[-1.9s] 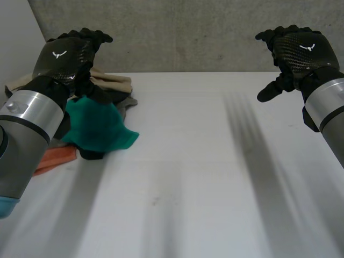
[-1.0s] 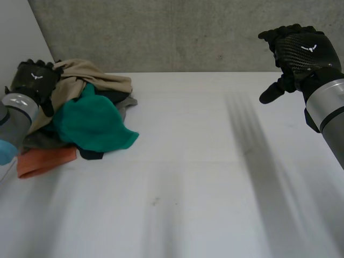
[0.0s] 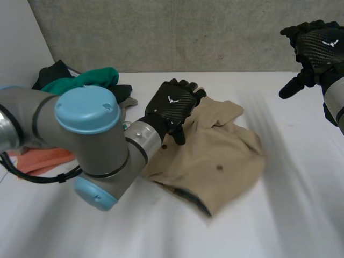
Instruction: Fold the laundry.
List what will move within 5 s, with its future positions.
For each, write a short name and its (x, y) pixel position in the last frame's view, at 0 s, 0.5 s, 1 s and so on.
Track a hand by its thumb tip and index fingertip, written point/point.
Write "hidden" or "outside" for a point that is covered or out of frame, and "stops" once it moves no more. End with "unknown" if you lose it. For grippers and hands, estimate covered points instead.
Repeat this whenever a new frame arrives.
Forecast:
khaki shorts: (199, 153) (192, 157) (195, 156) (169, 122) (172, 129) (182, 147) (188, 157) (187, 157) (224, 147) (234, 143) (235, 142)
left robot hand: (181, 142)/(204, 94) (119, 153)/(137, 113) (121, 150)/(131, 129) (202, 85)/(213, 61) (188, 92)/(201, 59) (152, 117)/(166, 75) (129, 136)/(144, 87) (129, 144)/(145, 96) (126, 147)/(143, 97) (140, 151)/(158, 107) (166, 161)/(183, 130)
right robot hand: (282, 96)/(282, 32) (236, 200)/(205, 148) (225, 208)/(202, 155) (264, 168)/(252, 116) (268, 163)/(258, 119) (263, 167)/(252, 132) (259, 173)/(249, 146) (255, 183)/(249, 162) (289, 125)/(283, 106) (297, 143)/(287, 103) (269, 188)/(259, 155)

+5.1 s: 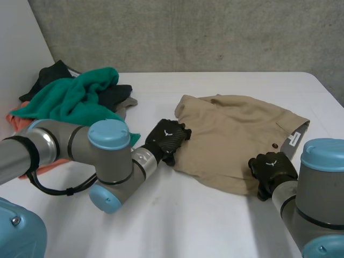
khaki shorts: (235, 142) (234, 125) (220, 119) (207, 113) (199, 114) (214, 140) (222, 151) (221, 137) (215, 161) (212, 102) (198, 76)
left robot hand: (171, 163)/(189, 135) (176, 134)/(188, 110) (167, 132)/(178, 111) (157, 131)/(167, 111) (148, 134)/(158, 115) (141, 161)/(154, 136) (140, 177)/(153, 150) (146, 178)/(158, 155) (135, 202)/(147, 183) outside (146, 112)/(155, 92)
right robot hand: (262, 197)/(252, 168) (279, 142)/(268, 112) (268, 135)/(257, 108) (256, 127)/(247, 104) (250, 128)/(240, 107) (265, 162)/(250, 136) (274, 168)/(257, 140) (275, 134)/(260, 106) (281, 171)/(263, 147) outside (245, 102)/(236, 81)

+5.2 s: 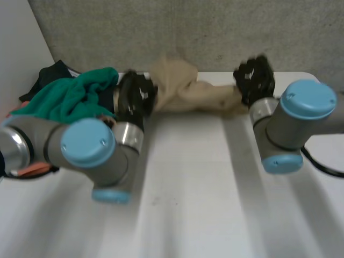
khaki shorts: (188, 90) (191, 109) (195, 128) (198, 146) (198, 148) (199, 149) (204, 150) (208, 155) (208, 159) (207, 161) (205, 165)
left robot hand: (146, 112)/(155, 92) (144, 109)/(150, 91) (143, 105)/(146, 90) (141, 102)/(141, 88) (150, 122)/(161, 85) (152, 154)/(169, 105) (150, 153)/(167, 102) (145, 153)/(162, 101) (149, 136)/(167, 82) (179, 145)/(198, 98) (179, 173)/(196, 132)
right robot hand: (245, 102)/(236, 81) (248, 111)/(239, 90) (250, 121)/(242, 99) (253, 130)/(245, 108) (266, 148)/(256, 109) (269, 180)/(261, 149) (279, 173)/(274, 150) (230, 160)/(222, 150) (200, 145)/(186, 114) (239, 149)/(226, 101) (241, 167)/(230, 126)

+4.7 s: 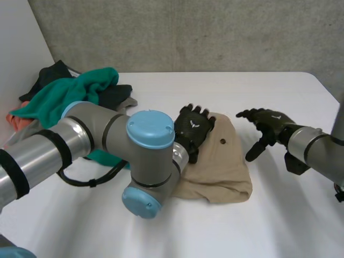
khaki shorts: (207, 162) (203, 167) (202, 164) (202, 164) (219, 146) (248, 126) (305, 107) (310, 111) stops
green towel: (77, 112) (77, 112) (77, 112) (77, 112) (77, 112) (77, 112) (77, 112) (82, 111) (104, 109) (126, 107) (150, 112)
left robot hand: (193, 161)/(213, 119) (170, 181)/(185, 141) (180, 153)/(206, 97) (180, 172)/(210, 117) (182, 167)/(213, 112) (187, 162)/(219, 106) (200, 160)/(234, 102) (197, 160)/(230, 105) (180, 142)/(206, 94) (163, 125)/(182, 84) (147, 119)/(161, 84)
right robot hand: (248, 158)/(238, 115) (236, 174)/(226, 133) (242, 172)/(238, 123) (231, 192)/(225, 145) (242, 155)/(241, 122) (267, 120)/(270, 99) (330, 105)/(336, 88) (337, 120)/(338, 105) (316, 132)/(311, 104) (296, 144)/(283, 104) (276, 160)/(256, 110)

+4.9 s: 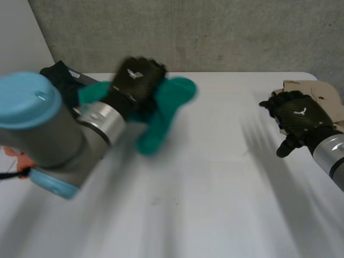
green towel: (144, 105) (172, 138) (193, 164) (193, 163) (202, 148) (219, 154) (218, 131) (216, 119) (217, 133) (211, 124) (205, 107)
left robot hand: (149, 110)/(163, 75) (139, 153)/(156, 117) (132, 186)/(151, 151) (135, 181)/(151, 155) (130, 150)/(143, 122) (138, 146)/(151, 118) (136, 132)/(147, 105) (133, 123)/(144, 95) (134, 127)/(147, 97) (121, 111)/(133, 79) (108, 91)/(117, 58)
right robot hand: (280, 154)/(261, 104) (257, 186)/(236, 136) (238, 211)/(216, 166) (232, 208)/(215, 178) (249, 160)/(234, 131) (277, 146)/(263, 123) (275, 127)/(265, 105) (270, 125)/(260, 97) (275, 156)/(254, 113) (284, 133)/(267, 96) (295, 101)/(283, 73)

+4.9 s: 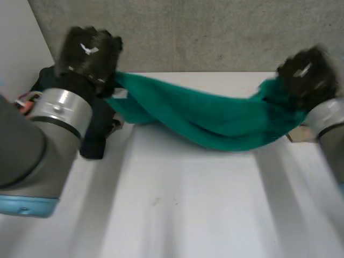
green towel: (204, 113) (205, 82) (207, 51) (205, 68) (203, 97) (202, 126) (192, 101) (196, 80) (186, 82) (189, 109) (191, 127)
left robot hand: (109, 94)/(118, 60) (106, 80)/(114, 49) (103, 67)/(110, 39) (104, 82)/(111, 55) (107, 103)/(114, 77) (110, 125)/(117, 99) (60, 82)/(70, 50) (92, 58)/(100, 34) (93, 98)/(100, 76) (96, 117)/(103, 95) (92, 128)/(101, 106)
right robot hand: (293, 105)/(281, 76) (301, 84)/(293, 58) (309, 62)/(305, 40) (295, 87)/(289, 67) (275, 124)/(267, 104) (256, 160)/(245, 142) (336, 86)/(322, 60) (313, 46)/(303, 23) (280, 112)/(268, 88) (272, 146)/(259, 118) (273, 164)/(258, 136)

